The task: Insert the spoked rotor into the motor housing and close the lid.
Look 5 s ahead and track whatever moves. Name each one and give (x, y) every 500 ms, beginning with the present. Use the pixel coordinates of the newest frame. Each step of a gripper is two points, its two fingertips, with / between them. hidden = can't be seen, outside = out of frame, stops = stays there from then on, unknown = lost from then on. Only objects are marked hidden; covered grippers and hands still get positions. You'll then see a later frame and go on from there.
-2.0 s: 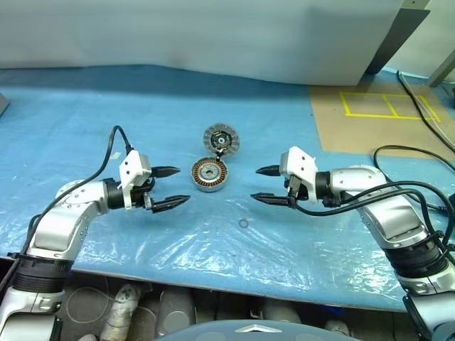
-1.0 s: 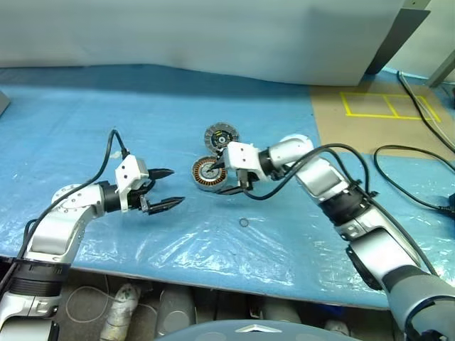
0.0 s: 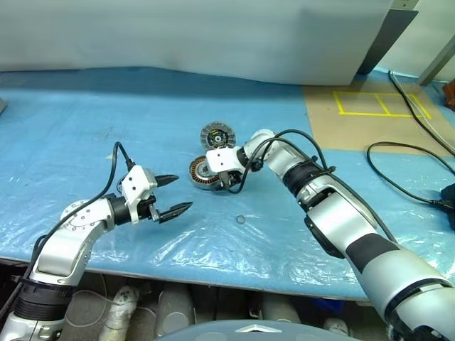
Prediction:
motor housing with copper coils: (206, 173) (210, 183) (211, 201) stops
round metal motor lid: (218, 138) (214, 146) (213, 161) stops
small thin ring washer: (241, 220) (242, 220) (239, 220) (241, 220) (240, 222) (240, 222) (240, 222) (240, 222) (229, 210) (218, 198) (216, 198)
left gripper: (179, 177)/(193, 202) (182, 181)/(196, 206) (183, 188)/(196, 213) (185, 195)/(197, 221) (183, 208)/(195, 237) (188, 204)/(200, 234) (192, 200)/(203, 230) (192, 198)/(204, 227) stops
right gripper: (210, 173)/(215, 188) (213, 180)/(221, 196) (213, 198)/(223, 215) (212, 190)/(225, 216) (243, 198)/(247, 227) (245, 209)/(239, 233) (242, 212)/(235, 234) (242, 217)/(238, 227) (230, 204)/(227, 215) (218, 192)/(216, 203) (216, 192)/(215, 202)

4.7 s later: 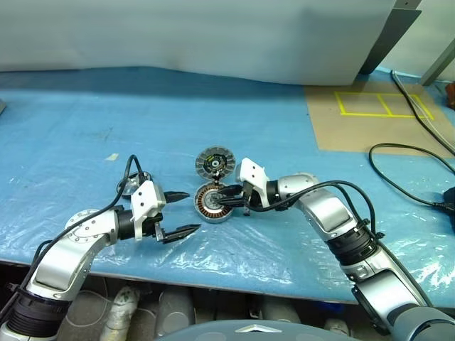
left gripper: (190, 195)/(201, 224) (190, 195)/(202, 225) (191, 195)/(202, 225) (189, 198)/(200, 228) (187, 202)/(197, 231) (185, 204)/(195, 233) (186, 203)/(196, 232) (187, 203)/(197, 232) (189, 201)/(199, 230) (191, 197)/(203, 226) (194, 192)/(206, 221)
right gripper: (217, 191)/(215, 202) (216, 193)/(214, 203) (216, 194)/(213, 204) (215, 194)/(213, 204) (216, 194)/(214, 204) (217, 190)/(214, 203) (217, 185)/(212, 200) (211, 194)/(210, 198) (210, 194)/(209, 198) (207, 193)/(206, 197) (204, 182)/(203, 185)

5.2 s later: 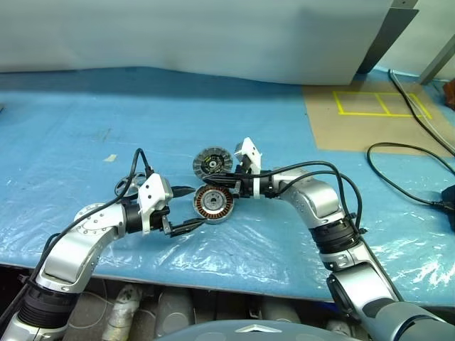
left gripper: (196, 190)/(207, 219) (199, 189)/(210, 219) (197, 192)/(209, 221) (193, 195)/(204, 224) (193, 193)/(205, 222) (195, 193)/(206, 223) (192, 197)/(203, 226) (190, 200)/(200, 229) (191, 200)/(201, 229) (196, 196)/(207, 225) (173, 181)/(181, 209)
right gripper: (203, 177)/(202, 180) (209, 194)/(208, 197) (208, 191)/(207, 195) (205, 187)/(204, 190) (204, 187)/(203, 190) (210, 193)/(209, 197) (210, 196)/(209, 199) (210, 198)/(210, 201) (210, 198)/(209, 201) (209, 197)/(208, 200) (208, 189)/(208, 192)

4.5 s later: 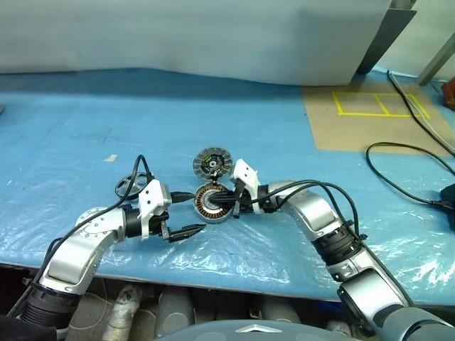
round metal motor lid: (213, 163) (215, 163) (217, 163) (218, 163) stops
spoked rotor: (134, 185) (135, 185) (137, 184) (138, 183) (137, 184) (136, 187) (168, 177) (214, 184) (214, 191) (220, 198) (220, 200)
left gripper: (196, 196)/(207, 225) (173, 181)/(181, 209) (150, 166)/(155, 193) (140, 165)/(141, 190) (142, 174)/(140, 189) (143, 178)/(141, 190) (169, 167)/(167, 179) (211, 173)/(209, 188) (213, 180)/(210, 194) (217, 177)/(212, 200) (202, 152)/(203, 173)
right gripper: (209, 197)/(208, 200) (208, 189)/(208, 192) (208, 180)/(207, 183) (211, 178)/(210, 180) (213, 177)/(212, 180) (214, 176)/(213, 179) (221, 171)/(220, 173) (241, 165)/(240, 168) (245, 165)/(244, 168) (246, 166)/(246, 169) (226, 176)/(226, 179)

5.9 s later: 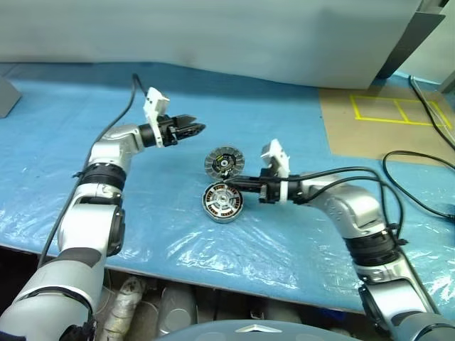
round metal motor lid: (225, 163) (225, 163) (226, 180) (225, 196) (224, 201) (222, 201) stops
left gripper: (197, 118)/(206, 126) (224, 136)/(227, 141) (235, 167)/(236, 170) (230, 194)/(229, 198) (218, 200)/(218, 204) (199, 189)/(199, 193) (189, 185)/(189, 188) (193, 189)/(193, 192) (196, 186)/(196, 189) stops
right gripper: (224, 180)/(223, 183) (242, 184)/(241, 187) (253, 183)/(252, 186) (261, 179)/(260, 182) (256, 176)/(254, 184) (235, 176)/(230, 198) (221, 180)/(214, 210) (216, 185)/(211, 213) (214, 187)/(212, 203) (216, 184)/(211, 202) (219, 180)/(210, 205)

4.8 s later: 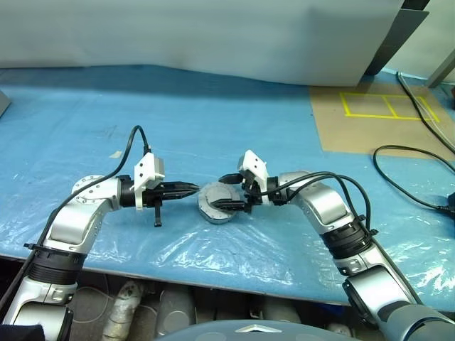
right gripper: (218, 180)/(210, 203) (219, 180)/(211, 208) (219, 177)/(213, 208) (213, 186)/(209, 215) stops

